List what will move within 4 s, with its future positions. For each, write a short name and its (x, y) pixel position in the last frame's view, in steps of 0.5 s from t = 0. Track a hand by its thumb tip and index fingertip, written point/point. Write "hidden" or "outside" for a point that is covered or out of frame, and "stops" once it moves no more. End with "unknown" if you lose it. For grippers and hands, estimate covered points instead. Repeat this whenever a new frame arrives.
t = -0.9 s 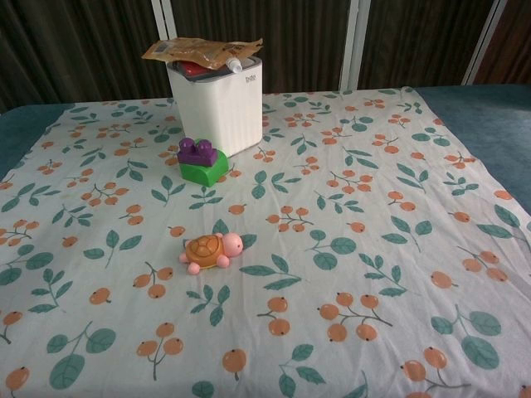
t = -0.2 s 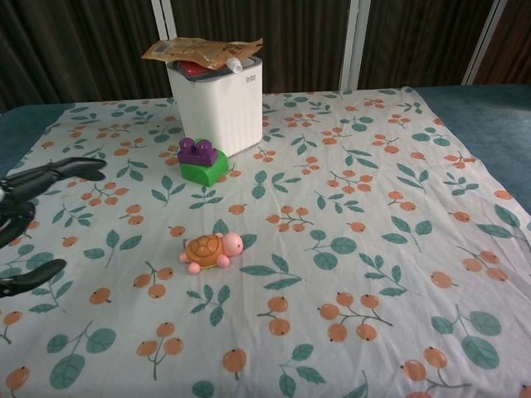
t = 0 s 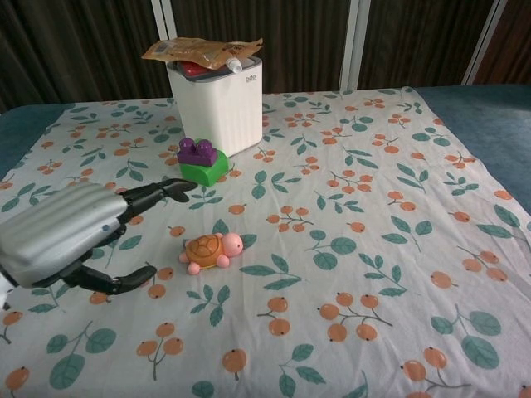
pink and orange toy turtle: (211, 251) (211, 251) (206, 250) (206, 235) (215, 246) (208, 246) (211, 246) (214, 246) (216, 247)
robot hand: (155, 269)/(197, 186) (202, 268)/(237, 210) (201, 260)/(211, 236) (200, 244)/(215, 216) (202, 257)/(241, 198) (200, 254)/(208, 232) (202, 251)/(212, 232) (179, 245)/(205, 192) outside

